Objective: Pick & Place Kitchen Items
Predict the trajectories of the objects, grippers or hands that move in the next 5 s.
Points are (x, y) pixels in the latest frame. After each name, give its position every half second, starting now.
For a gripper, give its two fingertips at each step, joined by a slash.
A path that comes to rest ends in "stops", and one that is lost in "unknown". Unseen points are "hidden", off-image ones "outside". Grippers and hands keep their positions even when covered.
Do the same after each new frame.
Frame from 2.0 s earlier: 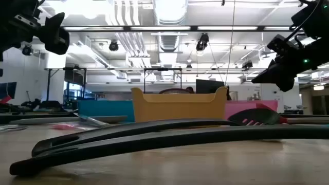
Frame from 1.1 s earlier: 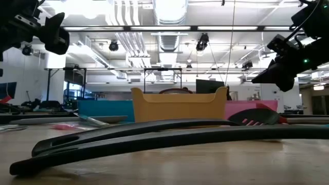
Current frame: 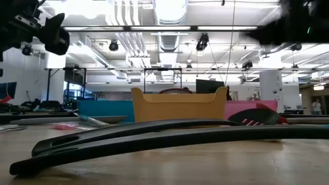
robot's left gripper: (66, 27)/(39, 9) (66, 28)/(39, 10) (66, 28)/(39, 11) (65, 29)/(39, 11) (66, 30)/(39, 13) (66, 34)/(40, 17) (66, 34)/(40, 17) stops
robot's right gripper: (239, 29)/(239, 29) outside outside outside outside outside (204, 43)/(204, 44) (260, 29)/(260, 30) (266, 47)/(267, 47) (294, 84)/(294, 86) (307, 107)/(316, 111)

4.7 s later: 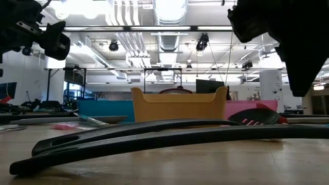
wooden spoon: hidden hidden hidden hidden (279, 109) (259, 66) (231, 41) (207, 20) (180, 5) (146, 5) (132, 7)
black slotted spoon: (157, 126) (159, 126) (161, 126) (150, 127) (126, 131) stops
black utensil with long curved handle: (170, 140) (170, 140) (170, 140) (171, 139) (176, 140) (179, 143) stops
robot's left gripper: (66, 35)/(40, 19) (65, 36)/(39, 20) (65, 37)/(39, 21) (65, 38)/(39, 21) (65, 38)/(39, 22) (65, 39)/(40, 22) (65, 40)/(40, 21) (69, 39)/(46, 23) (80, 22)/(64, 10) (82, 18)/(68, 9) (103, 15)/(91, 7)
robot's right gripper: (300, 91)/(302, 95) (309, 120)/(321, 125) (313, 143)/(325, 145) (324, 153)/(325, 152) (288, 110)/(289, 111) (254, 59)/(254, 59) (218, 37)/(218, 37) (195, 14)/(195, 14) outside outside outside

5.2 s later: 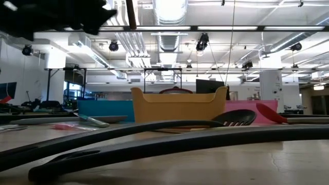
wooden spoon: (130, 7) (131, 7) (126, 7) (122, 7) (119, 10) (125, 47) (123, 82) hidden hidden hidden hidden
robot's left gripper: (119, 14)/(109, 7) (138, 5)/outside (135, 3)/(134, 2) (128, 4)/(127, 3) (115, 24)/(115, 24) (112, 58)/(112, 58) (108, 88)/(108, 88) (107, 112)/(107, 112) (104, 117)/(104, 118) (101, 114)/(101, 115) (103, 94)/(103, 95)
robot's right gripper: outside outside outside outside (190, 24)/(192, 26) (221, 28)/(222, 29) (228, 34)/(228, 34) stops

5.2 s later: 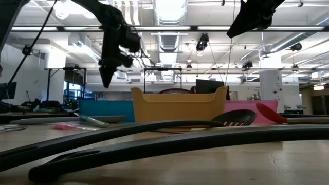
blue spatula with clear handle: hidden hidden hidden hidden hidden hidden hidden hidden hidden (327, 124) (314, 85)
robot's left gripper: (105, 86)/(105, 87) (107, 52)/(108, 51) (97, 35)/(95, 33) (95, 58)/(93, 59) (94, 61)/(93, 62) (95, 61)/(93, 62) stops
robot's right gripper: (228, 35)/(229, 37) (227, 35)/(229, 37) (226, 32)/(228, 34) (249, 42)/(249, 45) (279, 47)/(278, 50) (315, 91)/(311, 92) outside/(318, 101) outside outside outside (294, 85)/(293, 85)

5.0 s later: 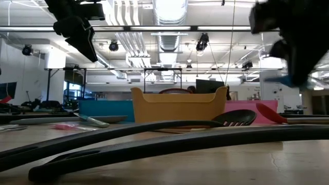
blue spatula with clear handle: (314, 85) (247, 49) (203, 41) (186, 65) (175, 94) hidden hidden hidden hidden hidden hidden
robot's left gripper: (96, 60)/(95, 61) (96, 60)/(95, 61) (99, 59)/(97, 60) (108, 40)/(107, 40) stops
robot's right gripper: (294, 85)/(293, 85) (216, 36)/(216, 36) (188, 32)/(188, 32) (169, 56)/(169, 56) (163, 90)/(162, 89) (162, 112)/(162, 112) (165, 123)/(164, 123) (162, 121)/(161, 120) (157, 100)/(156, 100) (168, 66)/(168, 71) (193, 41)/(193, 46)

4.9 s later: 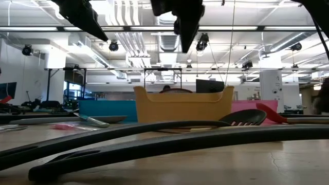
robot's left gripper: (107, 40)/(106, 40) (107, 40)/(106, 40) (107, 40)/(106, 40) (107, 40)/(106, 40) (107, 40)/(106, 40) (107, 40)/(106, 40) (107, 40)/(106, 40) (107, 40)/(106, 40) (107, 40)/(106, 40) (107, 40)/(106, 40) (105, 46)/(104, 46)
robot's right gripper: (188, 46)/(187, 51) (205, 8)/(205, 13) (236, 7)/(236, 9) (298, 39)/(300, 41) outside outside outside outside outside outside outside

